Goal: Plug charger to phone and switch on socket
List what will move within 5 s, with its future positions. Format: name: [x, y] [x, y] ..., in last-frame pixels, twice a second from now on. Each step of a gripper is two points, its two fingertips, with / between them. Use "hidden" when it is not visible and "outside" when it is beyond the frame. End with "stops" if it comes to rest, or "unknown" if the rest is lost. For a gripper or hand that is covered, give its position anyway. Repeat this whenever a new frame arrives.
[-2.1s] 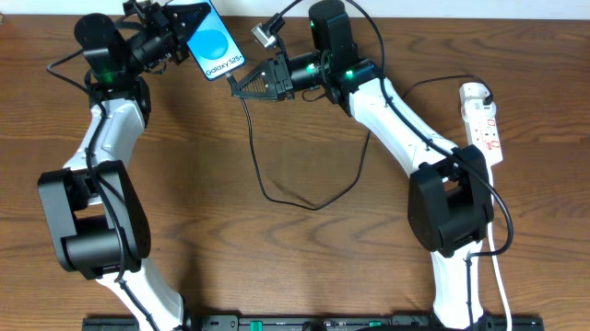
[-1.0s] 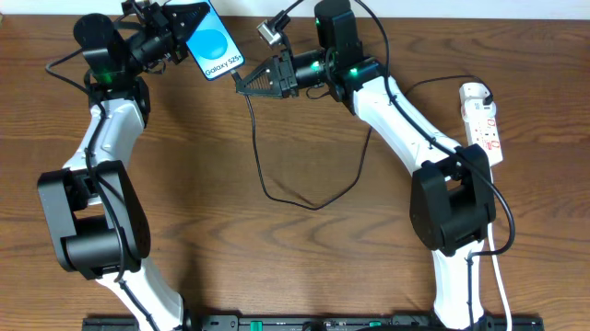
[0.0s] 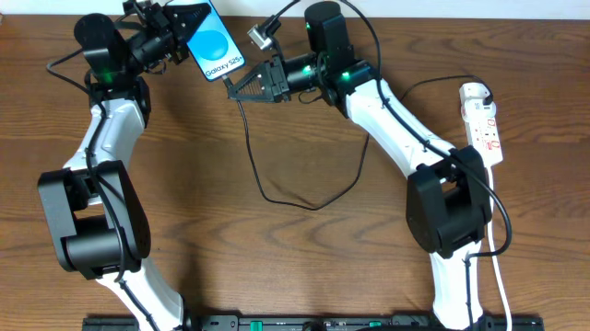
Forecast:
robot's right gripper: [230, 96]/[230, 96] [230, 96]/[230, 96] [233, 94]/[233, 94] [233, 94]/[233, 94] [235, 97]/[235, 97] [234, 96]/[234, 96] [235, 98]/[235, 98] [234, 95]/[234, 95] [236, 95]/[236, 95] [245, 89]/[245, 89] [243, 91]/[243, 91]

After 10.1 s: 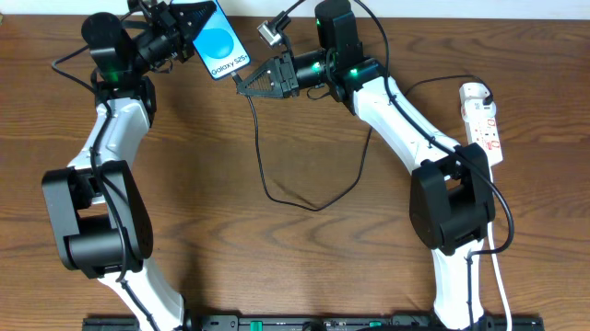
blue Galaxy phone: [213, 38] [213, 36] [214, 35] [218, 37] [224, 40] [227, 45] [221, 47] [222, 56] [224, 64] [225, 69] [226, 74]
black charging cable: [361, 167] [361, 167] [361, 167] [361, 167] [362, 167] [363, 168] [364, 171] [370, 175] stops
robot's left gripper: [215, 6]/[215, 5] [215, 5]/[214, 4] [215, 4]/[215, 3] [221, 6]/[221, 6] [227, 10]/[226, 9] [234, 13]/[234, 12] [229, 17]/[229, 17] [229, 31]/[229, 31] [234, 51]/[234, 50] stops
robot's right gripper: [239, 90]/[239, 90] [238, 88]/[238, 88] [236, 86]/[236, 86] [234, 82]/[234, 82] [237, 87]/[238, 88] [250, 80]/[252, 82] [257, 94]/[260, 96] [266, 115]/[271, 116] [277, 123]/[287, 124] [271, 126]/[306, 126] [277, 124]/[314, 123]

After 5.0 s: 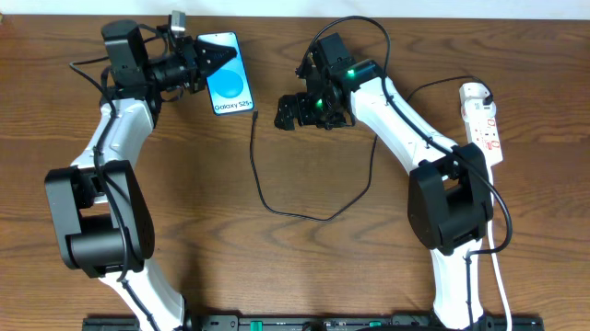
blue Galaxy phone: [226, 74] [226, 75] [226, 75] [224, 78] [213, 91] [202, 102] [194, 102] [186, 101] stops
robot's left gripper: [234, 52]/[234, 51] [234, 54]/[235, 53] [234, 54]/[235, 53] [233, 53]/[234, 53] [205, 68]/[205, 67] [213, 83]/[213, 82] [196, 82]/[196, 81] stops
robot's right gripper: [277, 124]/[314, 123] [277, 124]/[314, 123] [277, 124]/[314, 123] [277, 124]/[314, 123] [276, 124]/[313, 123] [259, 102]/[288, 104] [255, 109]/[269, 117] [245, 118]/[258, 126] [244, 121]/[253, 128] [245, 123]/[248, 125] [255, 126]/[255, 126]

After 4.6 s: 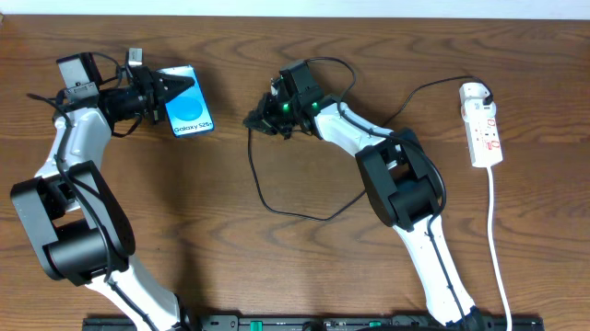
blue Galaxy phone: [186, 101] [186, 101] [175, 71] [178, 45] [187, 38] [191, 37] [195, 37] stops
black charging cable: [370, 176] [377, 178] [377, 177] [366, 173] [360, 167] stops
robot's left gripper: [192, 82]/[192, 81] [192, 82]/[192, 81] [183, 50]/[183, 49] [183, 14]/[183, 14] [188, 3]/[187, 2] [194, 2]/[193, 1] [198, 2]/[198, 1] [201, 3]/[200, 2] stops
robot's right gripper: [247, 125]/[247, 125] [262, 127]/[262, 127] [244, 129]/[244, 129] [218, 137]/[218, 137] [221, 110]/[221, 110] [221, 103]/[221, 103] [221, 103]/[221, 103] [221, 103]/[221, 103] [221, 103]/[221, 103] [222, 102]/[222, 102] [227, 97]/[227, 97]

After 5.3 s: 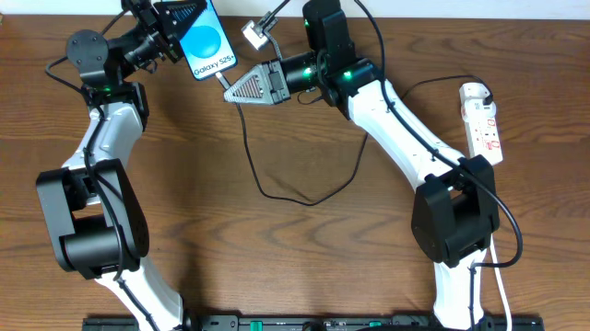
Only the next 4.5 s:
blue Galaxy phone: [200, 36] [200, 35] [200, 34] [201, 35] [204, 36] [205, 39] [199, 46] [209, 66] [240, 105] [265, 128]
black charging cable: [357, 165] [356, 165] [355, 165] [355, 165] [355, 165] [353, 165] [351, 165] [350, 170] [362, 184] [382, 190]
robot's left gripper: [205, 2]/[204, 1] [205, 1]/[204, 0] [205, 1]/[205, 0] [205, 2]/[205, 1] [211, 2]/[211, 1] [215, 5]/[214, 4] [212, 18]/[211, 17] [217, 43]/[216, 42] [253, 97]/[254, 96] [271, 114]/[272, 114]
robot's right gripper: [225, 97]/[225, 97] [223, 96]/[223, 96] [222, 95]/[222, 95] [222, 94]/[222, 94] [222, 94]/[222, 94] [223, 93]/[223, 93] [229, 90]/[233, 93] [252, 73]/[261, 78] [283, 87]/[305, 93] [292, 97]/[317, 100]

